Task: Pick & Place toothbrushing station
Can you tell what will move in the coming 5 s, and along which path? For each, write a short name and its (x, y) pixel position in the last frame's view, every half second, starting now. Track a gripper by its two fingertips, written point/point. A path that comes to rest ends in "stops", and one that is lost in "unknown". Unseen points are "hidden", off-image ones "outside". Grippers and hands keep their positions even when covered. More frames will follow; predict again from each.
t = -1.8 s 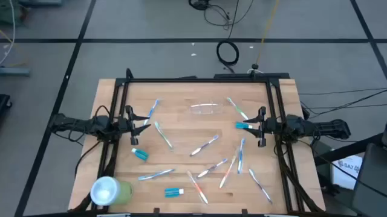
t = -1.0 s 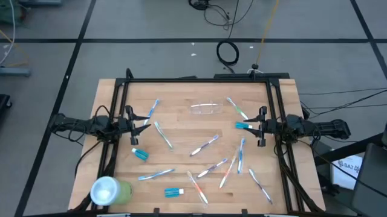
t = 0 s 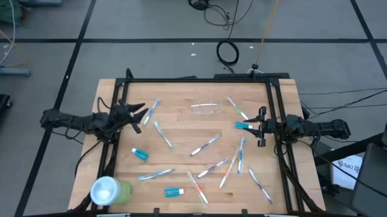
blue and white toothbrush: (151, 112) (151, 112) (151, 112) (151, 112) (151, 112) (151, 112) (151, 112) (151, 112) (152, 111) (156, 109) (174, 102)
robot's left gripper: (146, 104)/(150, 109) (154, 100)/(159, 104) (149, 102)/(154, 104) (150, 105)/(155, 107) (150, 107)/(155, 109) (152, 106)/(156, 108) (151, 105)/(156, 107) (150, 105)/(155, 106) (151, 107)/(154, 108) (158, 105)/(158, 105) (177, 99)/(177, 99)

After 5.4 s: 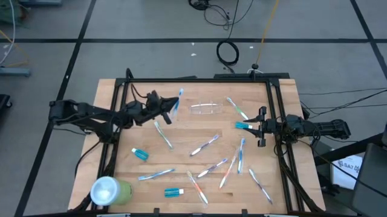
blue and white toothbrush: (178, 102) (193, 96) (200, 95) (199, 98) (197, 100) stops
robot's left gripper: (179, 98)/(179, 98) (197, 93)/(197, 93) (201, 90)/(201, 90) (202, 96)/(202, 96) (198, 95)/(199, 95) (197, 96)/(199, 98) (191, 94)/(196, 97) (187, 99)/(191, 104) stops
robot's right gripper: (243, 129)/(243, 123) (243, 129)/(243, 123) (243, 129)/(243, 123) (243, 129)/(243, 123) (243, 129)/(243, 123) (243, 128)/(243, 123) (243, 128)/(243, 122) (242, 128)/(242, 122) (236, 124)/(237, 119) (230, 128)/(231, 121) (244, 131)/(246, 123)

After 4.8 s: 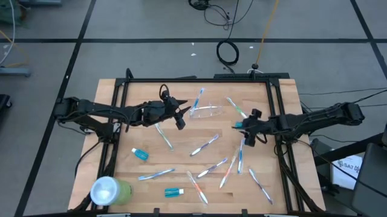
small blue mouthwash bottle: (244, 125) (242, 126) (241, 127) (239, 127) (222, 121) (203, 122) (206, 104) hidden hidden hidden (203, 109)
robot's left gripper: (188, 101)/(191, 107) (188, 101)/(191, 107) (188, 101)/(191, 107) (188, 101)/(191, 107) (187, 102)/(190, 107) (172, 101)/(175, 107) (169, 103)/(172, 109) stops
robot's right gripper: (241, 131)/(243, 123) (246, 133)/(249, 125) (246, 133)/(249, 127) (243, 132)/(244, 129) (227, 125)/(228, 121) (209, 122)/(209, 118) (213, 98)/(211, 96) (210, 100)/(207, 100) (208, 104)/(204, 104) (201, 100)/(198, 99) (208, 89)/(208, 85)

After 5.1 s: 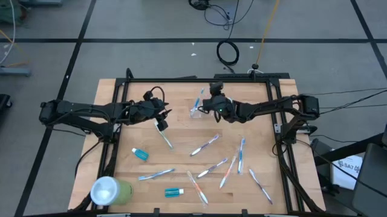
green and white toothbrush: (238, 108) (238, 108) (238, 108) (238, 108) (236, 106) (234, 103) (230, 100) (224, 98) (220, 96) (218, 96) (216, 99)
robot's left gripper: (169, 104)/(172, 109) (173, 105)/(175, 111) (177, 103)/(179, 109) stops
robot's right gripper: (211, 88)/(211, 84) (225, 95)/(228, 91) (232, 103)/(236, 100) (232, 104)/(236, 101) (232, 105)/(234, 103) (232, 102)/(233, 102) (226, 94)/(226, 94) (223, 95)/(223, 95) (217, 92)/(217, 92) (217, 94)/(217, 94) (216, 96)/(218, 94)

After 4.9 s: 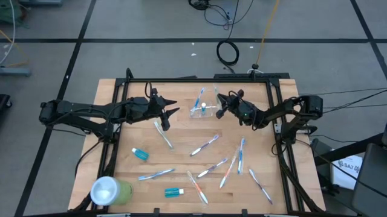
robot's left gripper: (177, 102)/(180, 108) (177, 102)/(179, 108) (178, 104)/(181, 108) (189, 121)/(189, 127) (180, 106)/(178, 112) (183, 113)/(180, 121) (166, 100)/(170, 105) (165, 120)/(170, 122) (160, 127)/(165, 128) (153, 131)/(158, 131) (150, 131)/(156, 131)
robot's right gripper: (217, 95)/(218, 94) (216, 95)/(220, 91) (219, 91)/(224, 86) (220, 91)/(224, 87) (220, 91)/(224, 87) (220, 91)/(224, 87) stops

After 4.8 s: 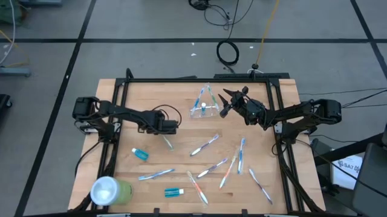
green and white toothbrush: (164, 136) (159, 132) (160, 128) (167, 123) (180, 108) (194, 95) (197, 97) (196, 100) stops
robot's left gripper: (154, 129)/(160, 130) (148, 129)/(154, 129) (155, 123)/(155, 123) (168, 119)/(168, 119) (185, 102)/(185, 102) (194, 90)/(194, 90) (197, 95)/(197, 95) (194, 99)/(195, 100) (194, 99)/(195, 100) (193, 99)/(197, 102) (186, 100)/(191, 105)
robot's right gripper: (218, 94)/(223, 90) (218, 94)/(223, 90) (218, 94)/(223, 90) (218, 94)/(223, 90) (218, 95)/(223, 91) (218, 95)/(223, 91) (218, 95)/(223, 91) (218, 96)/(222, 91) (218, 96)/(222, 91) (218, 96)/(222, 92) (220, 103)/(224, 97)

